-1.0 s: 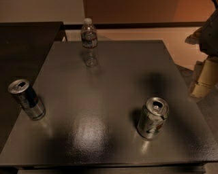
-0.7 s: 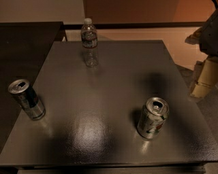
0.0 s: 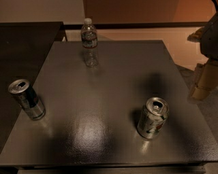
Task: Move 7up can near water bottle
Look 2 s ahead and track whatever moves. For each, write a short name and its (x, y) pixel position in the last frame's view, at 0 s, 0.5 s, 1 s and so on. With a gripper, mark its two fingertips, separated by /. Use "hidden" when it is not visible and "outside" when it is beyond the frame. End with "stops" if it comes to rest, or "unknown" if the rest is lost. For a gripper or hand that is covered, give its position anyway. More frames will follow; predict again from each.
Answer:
robot gripper: (193, 101)/(189, 38) (191, 103)/(188, 36) (189, 105)/(189, 34) (183, 103)/(191, 31) (176, 100)/(193, 29)

